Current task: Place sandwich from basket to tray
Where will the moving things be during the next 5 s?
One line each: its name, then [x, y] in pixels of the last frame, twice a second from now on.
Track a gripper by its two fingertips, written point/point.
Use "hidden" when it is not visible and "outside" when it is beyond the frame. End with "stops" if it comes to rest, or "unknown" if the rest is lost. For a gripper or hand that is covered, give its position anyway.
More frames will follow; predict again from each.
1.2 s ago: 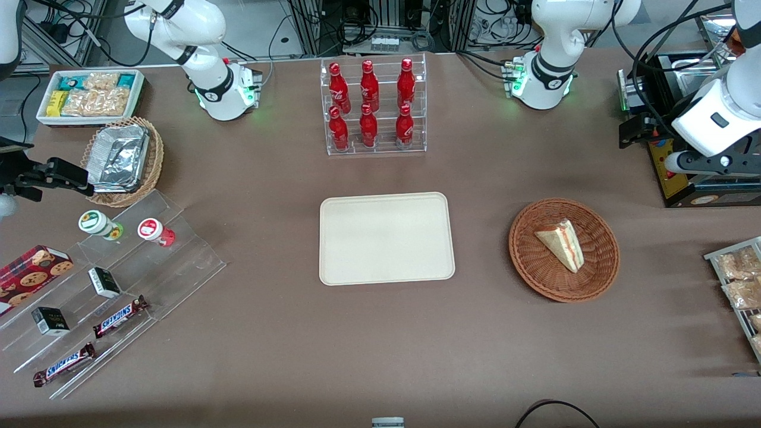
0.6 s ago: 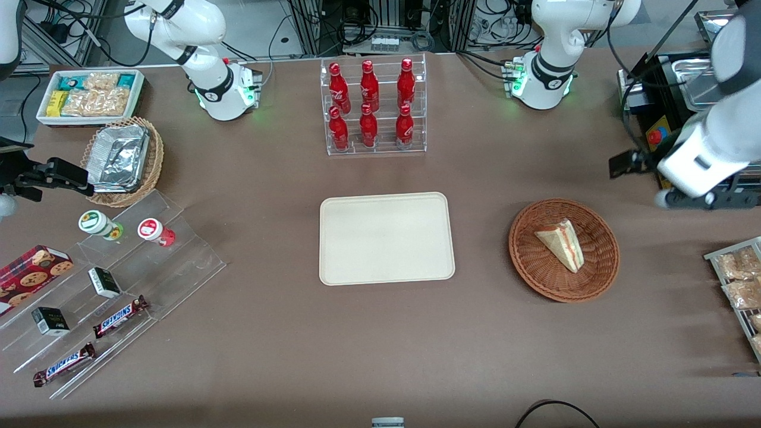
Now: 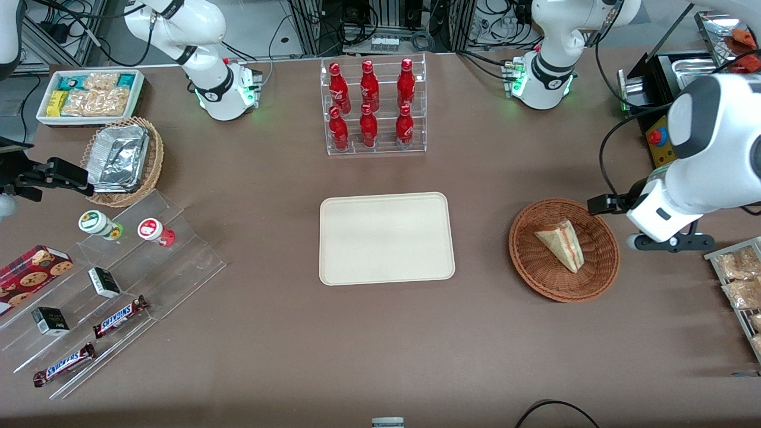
triangular sandwich: [562, 244] [562, 244] [562, 244] [562, 244] [562, 244] [562, 244] [562, 244] [562, 244] [526, 236] [488, 228] [444, 225]
gripper: [593, 211]/[636, 210] [581, 225]/[620, 220] [571, 236]/[603, 222] [567, 240]/[592, 220] [562, 241]/[585, 221] [558, 243]/[581, 224] [555, 246]/[575, 228] [560, 240]/[568, 233] [551, 228]/[556, 225] [492, 215]/[497, 213] [429, 207]/[434, 206]

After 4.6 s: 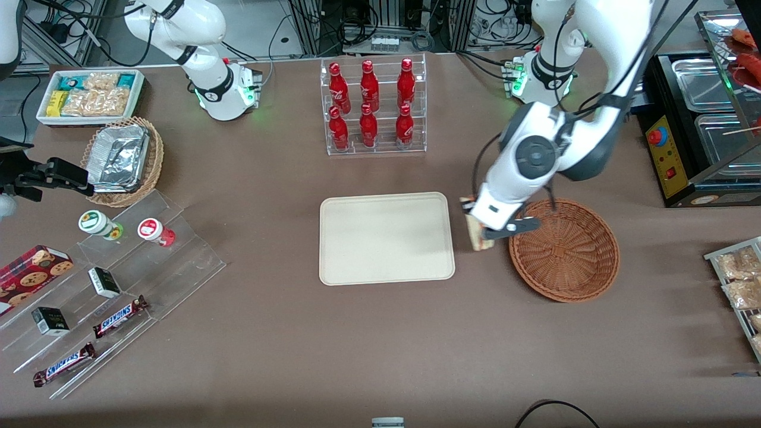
triangular sandwich: [479, 226] [433, 224] [399, 227] [389, 236] [384, 241] stops
gripper: [475, 213]/[481, 211] [419, 207]/[424, 206] [397, 215]/[402, 214] [386, 227]/[391, 227] [382, 234]/[388, 233] [382, 233]/[388, 233] [370, 235]/[395, 232] [379, 233]/[415, 230] [438, 240]/[476, 243] [490, 230]/[530, 233] [503, 226]/[544, 229]

